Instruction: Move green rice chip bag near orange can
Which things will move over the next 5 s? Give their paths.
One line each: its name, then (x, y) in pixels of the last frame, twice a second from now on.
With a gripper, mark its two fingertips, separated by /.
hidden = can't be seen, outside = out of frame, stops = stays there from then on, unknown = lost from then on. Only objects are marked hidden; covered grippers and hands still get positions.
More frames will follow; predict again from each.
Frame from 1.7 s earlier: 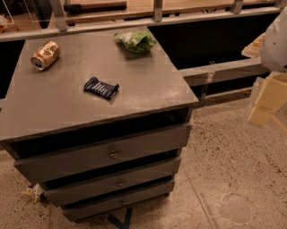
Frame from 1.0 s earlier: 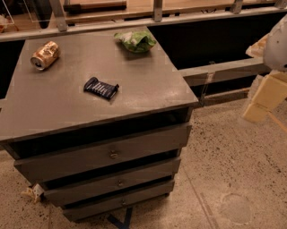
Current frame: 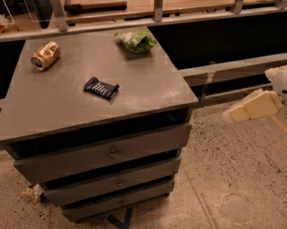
robot gripper with yellow fingers: (224, 117)/(265, 72) (216, 96)/(264, 59) (210, 79)/(260, 49) (204, 76)/(253, 47) (194, 68)/(241, 41) (181, 60)/(225, 34) (167, 56)/(208, 30) (151, 51)/(188, 24) (138, 49)/(175, 21) (134, 49)/(171, 21) (132, 48)/(163, 22)

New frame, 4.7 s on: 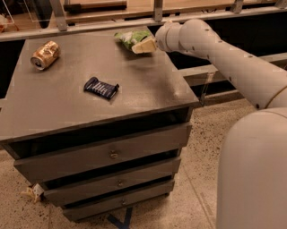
green rice chip bag: (136, 42) (136, 41) (136, 41) (135, 40) (134, 37) (129, 35) (122, 30) (112, 28) (104, 29) (96, 32) (89, 36)
robot gripper with yellow fingers: (133, 49)/(169, 21) (131, 48)/(160, 23) (130, 46)/(152, 26) (128, 44)/(143, 29) (129, 39)/(135, 31) (124, 35)/(131, 28) (119, 29)/(126, 22) (111, 26)/(118, 19) (104, 27)/(111, 20) (97, 31)/(104, 22) (91, 35)/(97, 25)

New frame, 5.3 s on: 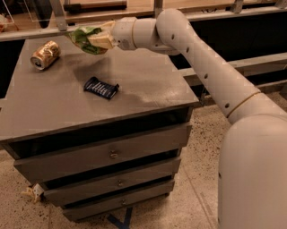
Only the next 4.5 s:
green rice chip bag: (87, 40) (86, 44) (85, 46) (85, 47) (85, 49) (85, 55) (85, 59) stops
robot gripper with yellow fingers: (88, 39)/(95, 28) (85, 43)/(92, 32) (83, 44)/(90, 34) (81, 45)/(88, 34) (80, 48)/(88, 34) (78, 55)/(93, 29) (80, 60)/(103, 23) (89, 60)/(115, 21) (106, 56)/(135, 21) (119, 57)/(151, 25)

